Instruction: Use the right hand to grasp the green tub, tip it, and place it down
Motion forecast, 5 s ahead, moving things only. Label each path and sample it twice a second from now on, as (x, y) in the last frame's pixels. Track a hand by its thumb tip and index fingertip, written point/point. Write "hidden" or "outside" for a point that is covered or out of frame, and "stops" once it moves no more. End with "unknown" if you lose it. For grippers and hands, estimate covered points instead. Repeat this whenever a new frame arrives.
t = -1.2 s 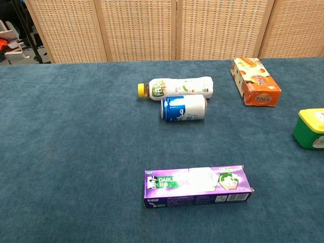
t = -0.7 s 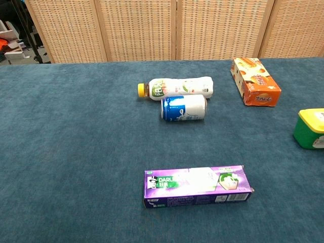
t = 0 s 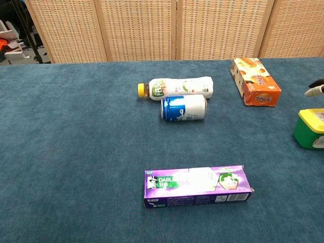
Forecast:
green tub with yellow lid: (316, 128) (316, 128) (312, 125) (299, 114) (287, 113) (288, 124) (299, 134) (302, 136) (302, 136) (302, 136) (292, 133)
right robot hand: (323, 134)/(305, 94) (323, 141)/(299, 103) (321, 139)/(295, 108) (308, 129)/(289, 95) (293, 129)/(282, 93) (293, 141)/(282, 106) (311, 148)/(296, 104) (323, 143)/(299, 90) (321, 147)/(272, 104) (310, 146)/(272, 118) (293, 144)/(268, 123)

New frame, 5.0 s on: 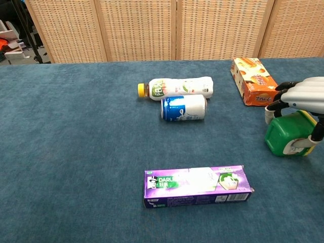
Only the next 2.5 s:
green tub with yellow lid: (292, 133) (278, 121) (285, 122) (297, 127) (309, 134) (304, 136)
right robot hand: (293, 144)/(268, 123) (279, 125)/(261, 102) (285, 124)/(274, 100) (303, 124)/(289, 88) (323, 124)/(304, 72) outside

